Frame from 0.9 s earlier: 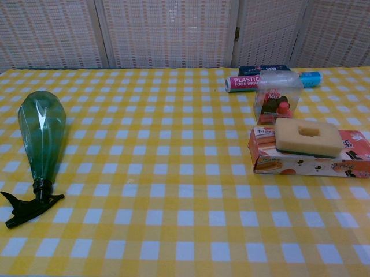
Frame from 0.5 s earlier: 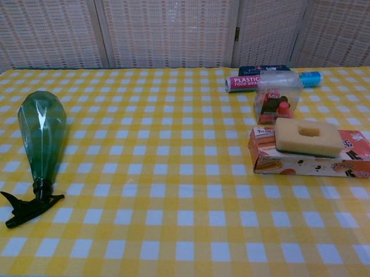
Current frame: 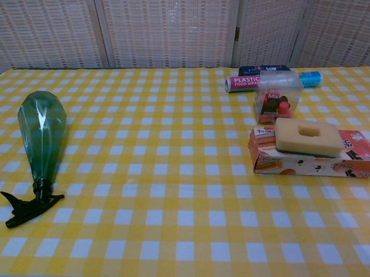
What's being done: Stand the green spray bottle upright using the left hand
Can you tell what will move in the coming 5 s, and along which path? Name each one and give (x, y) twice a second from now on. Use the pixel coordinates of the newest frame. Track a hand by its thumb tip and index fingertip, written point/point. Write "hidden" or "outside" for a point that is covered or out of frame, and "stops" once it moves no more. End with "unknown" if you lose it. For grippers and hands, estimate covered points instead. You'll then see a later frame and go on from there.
green spray bottle: (42, 147) (42, 147) (43, 147) (53, 140) (64, 128) (65, 127) (65, 127) (65, 126) (66, 124) (67, 118) (71, 103)
left robot hand: outside outside (0, 183)/(21, 176) (17, 179)/(55, 173) (56, 155)/(97, 138) (48, 133)/(75, 105) (50, 137)/(66, 111) (71, 141)/(85, 119) (83, 145)/(96, 124) (85, 137)/(95, 119) (76, 115)/(87, 93)

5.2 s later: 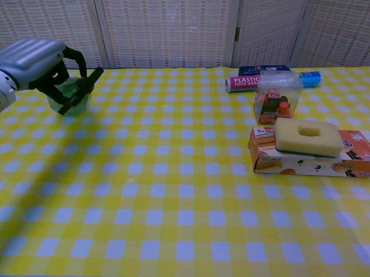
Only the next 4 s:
green spray bottle: (73, 94) (46, 49) (14, 74) (9, 103) (15, 108) (16, 107) stops
left robot hand: (71, 104)/(84, 79) (50, 40)/(47, 13) outside outside outside outside outside outside outside

